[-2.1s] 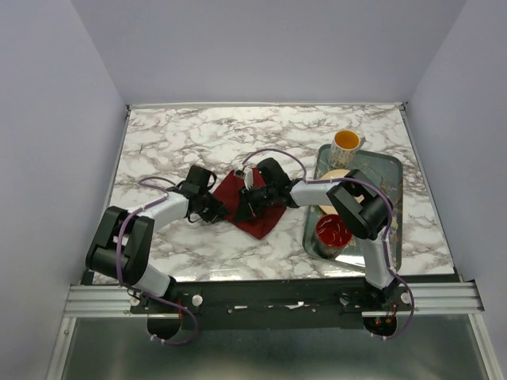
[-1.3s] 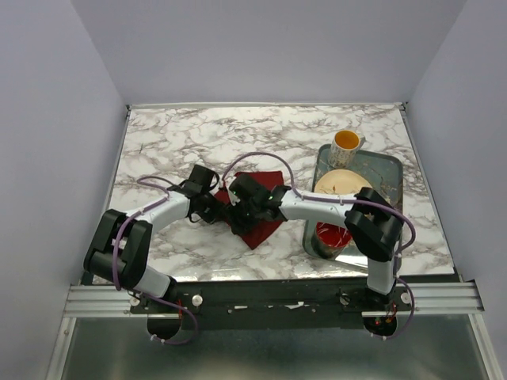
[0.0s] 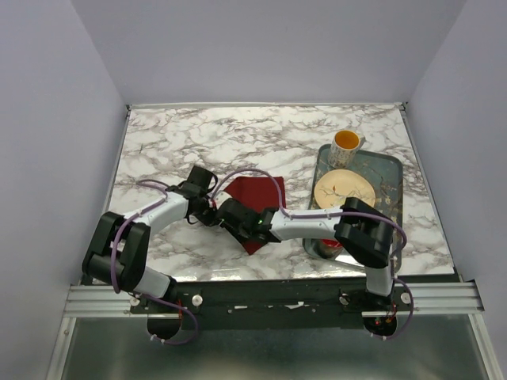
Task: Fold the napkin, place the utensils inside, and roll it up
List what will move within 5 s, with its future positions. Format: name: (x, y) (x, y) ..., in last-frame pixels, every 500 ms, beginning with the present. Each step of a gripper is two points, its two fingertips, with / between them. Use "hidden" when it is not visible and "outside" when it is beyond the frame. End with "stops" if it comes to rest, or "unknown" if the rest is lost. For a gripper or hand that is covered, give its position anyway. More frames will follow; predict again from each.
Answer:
dark red cloth napkin: (252, 209) (250, 210) (240, 213) stops
robot's left gripper: (225, 220)/(225, 220) (214, 218)/(228, 206) (207, 210)/(220, 201) (219, 213)/(223, 210) (217, 212)/(221, 209) (218, 212)/(221, 208) (195, 209)/(208, 199) (209, 231)/(220, 221) (214, 239)/(223, 230) (215, 237)/(224, 229) (220, 235)/(224, 231)
robot's right gripper: (238, 230)/(238, 230) (239, 232)/(239, 232) (232, 235)/(232, 235) (235, 239)/(235, 239) stops

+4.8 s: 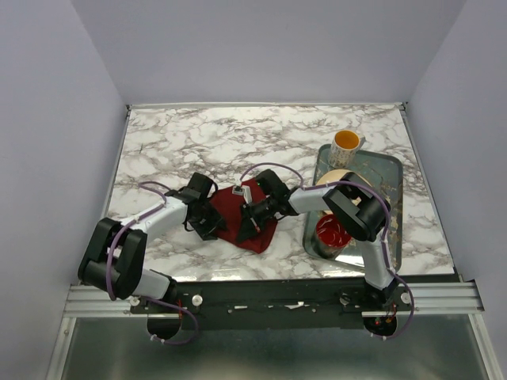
dark red cloth napkin: (238, 215) (242, 218) (244, 216) (246, 215) (246, 215) (250, 215) (253, 215) (242, 218) stops
robot's left gripper: (217, 237)/(225, 229) (221, 234)/(226, 230) (224, 233)/(228, 229) (226, 232)/(229, 228) (227, 231)/(230, 228) (227, 230)/(230, 227) (212, 226)/(225, 214) (209, 225)/(223, 215) (205, 231)/(216, 221) (208, 230)/(216, 222) (214, 224)/(218, 222)
robot's right gripper: (238, 240)/(238, 240) (237, 237)/(242, 232) (239, 247)/(249, 234) (237, 247)/(245, 234) (237, 241)/(243, 232) (241, 234)/(241, 234) (245, 234)/(245, 234) (232, 237)/(232, 237) (228, 230)/(228, 230) stops

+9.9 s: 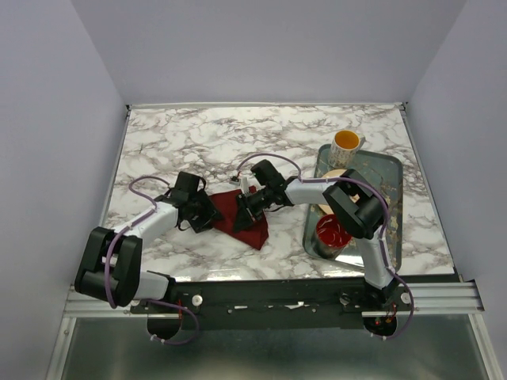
robot's left gripper: (211, 226)/(222, 217) (218, 220)/(224, 214) (219, 220)/(224, 215) (220, 220)/(224, 215) (220, 220)/(224, 215) (220, 221)/(224, 216) (220, 222)/(224, 217) (212, 226)/(221, 217) (205, 225)/(215, 216) (208, 229)/(218, 219) (212, 230)/(221, 220)
robot's right gripper: (234, 231)/(235, 231) (235, 230)/(236, 229) (235, 231)/(244, 223) (233, 234)/(240, 224) (235, 232)/(243, 222) (234, 233)/(239, 226) (233, 237)/(241, 227) (237, 230)/(239, 227) (234, 233)/(236, 231) stops

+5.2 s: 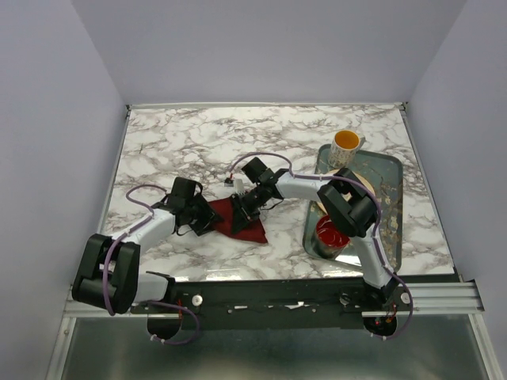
robot's left gripper: (214, 227)/(222, 219) (217, 223)/(222, 218) (217, 223)/(222, 218) (216, 224)/(221, 218) (216, 224)/(221, 219) (216, 224)/(221, 219) (216, 225)/(221, 219) (204, 223)/(216, 212) (208, 226)/(220, 215) (212, 227)/(220, 218) (213, 225)/(220, 218)
robot's right gripper: (233, 233)/(235, 233) (235, 226)/(244, 218) (229, 228)/(234, 221) (231, 230)/(237, 221) (230, 231)/(238, 220) (229, 233)/(235, 224) (231, 235)/(235, 228) (233, 228)/(235, 227) (230, 233)/(231, 233) (230, 232)/(234, 230) (229, 229)/(238, 218)

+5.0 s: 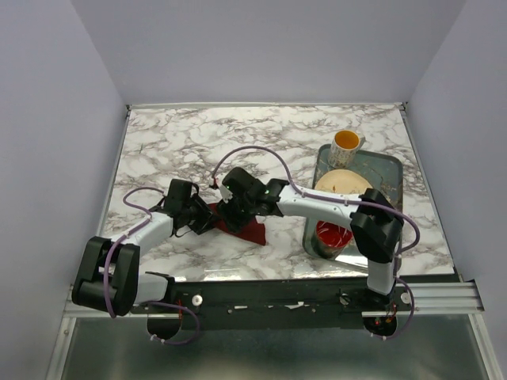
robot's left gripper: (213, 225)/(220, 218) (213, 225)/(220, 218) (213, 225)/(220, 217) (206, 224)/(217, 213) (201, 219)/(212, 208) (211, 217)/(223, 207) (213, 221)/(224, 211) (217, 219)/(226, 211) stops

